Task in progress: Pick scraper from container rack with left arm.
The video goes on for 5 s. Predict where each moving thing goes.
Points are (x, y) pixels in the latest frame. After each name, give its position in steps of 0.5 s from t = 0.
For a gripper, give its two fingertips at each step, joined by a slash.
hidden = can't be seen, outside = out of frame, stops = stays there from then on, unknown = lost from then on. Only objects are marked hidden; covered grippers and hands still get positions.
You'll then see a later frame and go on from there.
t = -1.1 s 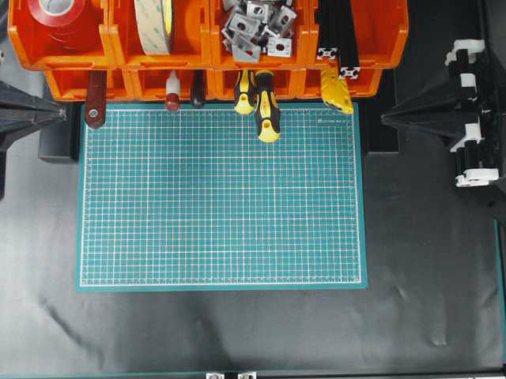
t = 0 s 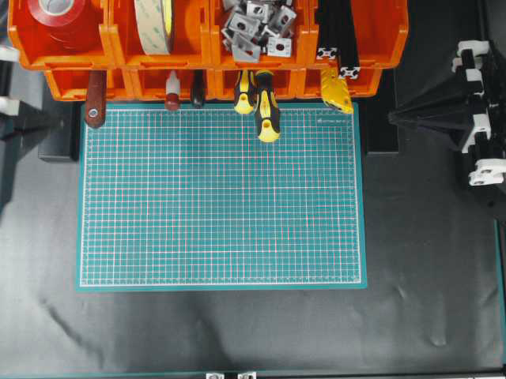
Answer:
scraper with wooden handle: (97, 67) (97, 67) (97, 67) (97, 67) (97, 67) (95, 74) (85, 105) (103, 143) (167, 162) (231, 180) (253, 184)
robot's left gripper: (61, 117)/(60, 123) (80, 136)/(81, 141) (90, 140)/(92, 150) (97, 93)/(104, 149) (97, 74)/(106, 130) (99, 93)/(103, 119) (69, 133)/(73, 150) (97, 230)/(96, 246) (219, 222)/(211, 234) (252, 199)/(244, 211) (253, 198)/(246, 212)
robot's right gripper: (396, 119)/(395, 110) (395, 123)/(394, 114) (395, 125)/(394, 117) (395, 126)/(394, 117) (394, 129)/(394, 120) (394, 129)/(394, 121) (394, 130)/(393, 121) (399, 127)/(398, 119) (401, 129)/(401, 122) (418, 121)/(418, 113) (418, 120)/(417, 112)

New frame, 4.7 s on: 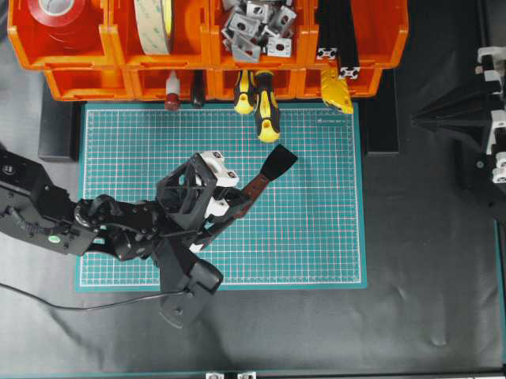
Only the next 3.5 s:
scraper with wooden handle: (256, 187) (251, 183) (249, 191) (245, 201) (243, 205) stops
robot's left gripper: (253, 199)/(244, 211) (251, 187)/(244, 202) (250, 169)/(239, 227) (199, 169)/(217, 227) (127, 166)/(131, 232) (23, 104)/(10, 181) (1, 91)/outside (4, 94)/outside
robot's right gripper: (418, 122)/(418, 114) (418, 120)/(417, 112) (418, 117)/(418, 110) (419, 113)/(419, 106) (431, 104)/(431, 97) (438, 100)/(437, 92) stops

